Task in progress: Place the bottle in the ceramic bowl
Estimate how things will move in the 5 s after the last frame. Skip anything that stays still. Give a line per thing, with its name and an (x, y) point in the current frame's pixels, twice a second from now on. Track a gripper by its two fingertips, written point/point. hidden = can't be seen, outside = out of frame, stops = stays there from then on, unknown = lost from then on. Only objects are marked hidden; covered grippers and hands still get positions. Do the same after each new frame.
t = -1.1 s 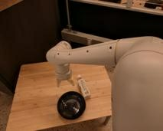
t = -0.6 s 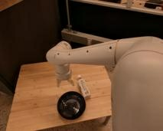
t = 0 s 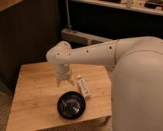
robot's right gripper: (58, 85)/(74, 83) (58, 85)/(74, 83) (58, 84)/(74, 82) (68, 74)/(82, 72) (73, 69)/(86, 67) (72, 74)/(85, 71) (74, 79)/(86, 76) (75, 82)/(87, 80) (75, 83)/(87, 81) (75, 85)/(87, 83) (78, 86)/(83, 85)

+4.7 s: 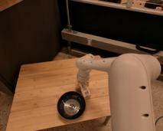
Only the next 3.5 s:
small plastic bottle with white cap: (84, 87) (82, 87) (77, 78) (72, 82) (67, 87) (67, 91) (68, 95) (67, 105)
robot's right gripper: (76, 86)/(86, 84) (79, 85)/(82, 85) (75, 77)/(76, 76) (68, 72)/(69, 72) (64, 84)/(65, 84) (60, 91)/(67, 87) (58, 94)/(72, 86) (58, 98)/(71, 89)

